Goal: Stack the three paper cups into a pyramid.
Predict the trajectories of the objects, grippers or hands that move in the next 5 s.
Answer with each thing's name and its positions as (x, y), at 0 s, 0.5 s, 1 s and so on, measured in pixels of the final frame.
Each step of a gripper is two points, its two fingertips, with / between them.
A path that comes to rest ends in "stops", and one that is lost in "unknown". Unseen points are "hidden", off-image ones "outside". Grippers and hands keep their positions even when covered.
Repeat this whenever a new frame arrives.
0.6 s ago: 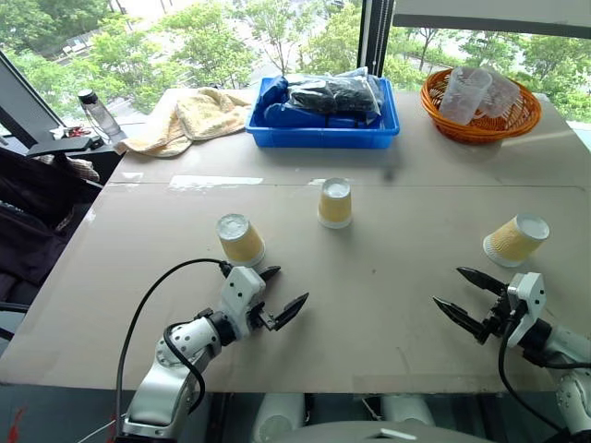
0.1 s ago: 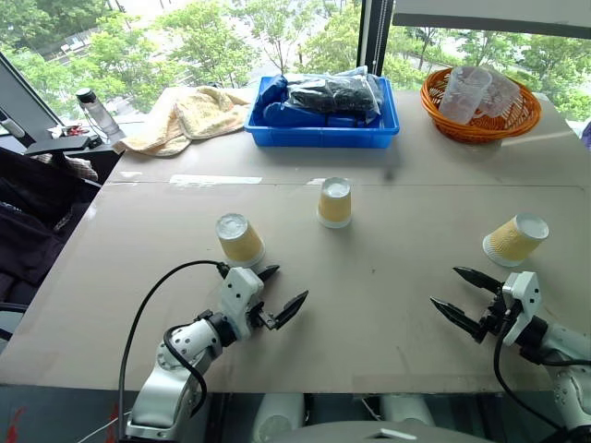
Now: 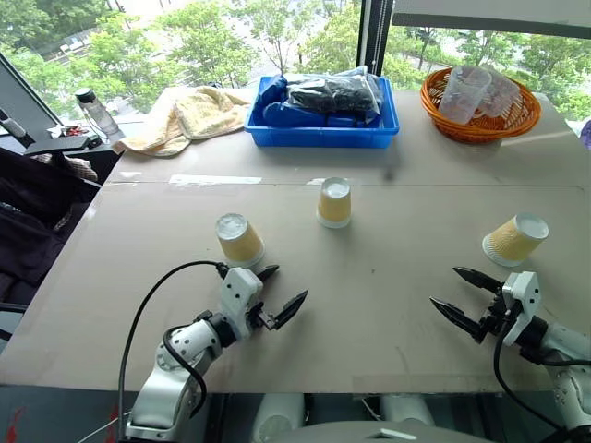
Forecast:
yellow paper cup: (240, 240) (240, 234) (240, 229) (240, 229) (275, 240) (327, 265) (335, 277) stops
yellow paper cup: (334, 202) (334, 202) (334, 202) (334, 202) (334, 202) (334, 202) (334, 202) (334, 202) (329, 197) (350, 226) (383, 280)
left gripper: (280, 265)/(308, 290) (245, 243)/(279, 262) (210, 221)/(250, 234) (225, 204)/(265, 214) (266, 214)/(295, 227) (331, 233)/(354, 263) (314, 234)/(336, 272) (229, 218)/(259, 250) (222, 208)/(255, 240) (248, 208)/(272, 247) (283, 216)/(294, 265)
right gripper: (452, 268)/(429, 297) (425, 252)/(405, 288) (398, 236)/(380, 279) (392, 223)/(373, 267) (401, 224)/(382, 268) (422, 230)/(400, 273) (404, 216)/(379, 254) (346, 177)/(321, 205) (338, 173)/(312, 193) (358, 199)/(333, 223) (392, 250)/(368, 281)

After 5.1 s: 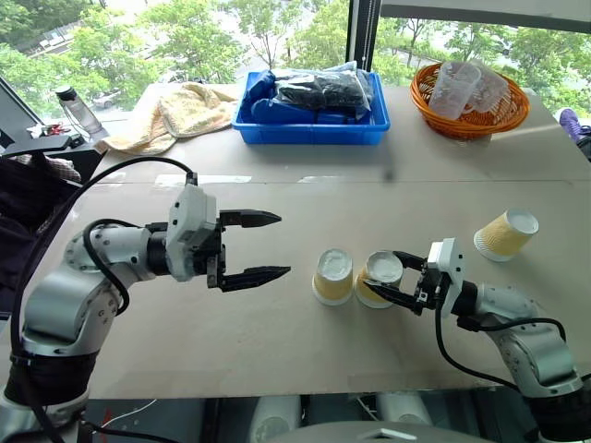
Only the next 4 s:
yellow paper cup: (513, 240) (513, 240) (513, 240) (513, 240) (511, 239) (497, 225) (442, 230) (376, 249) (370, 258)
left gripper: (282, 219)/(291, 268) (299, 213)/(303, 265) (317, 207)/(314, 263) (350, 185)/(355, 235) (353, 181)/(366, 222) (342, 186)/(357, 225) (318, 202)/(326, 247) (293, 220)/(291, 275) (295, 224)/(293, 278)
right gripper: (388, 251)/(362, 281) (424, 228)/(394, 258) (461, 204)/(426, 236) (527, 207)/(482, 220) (534, 216)/(498, 220) (520, 201)/(490, 207) (457, 199)/(434, 217) (380, 209)/(365, 246) (371, 210)/(354, 260)

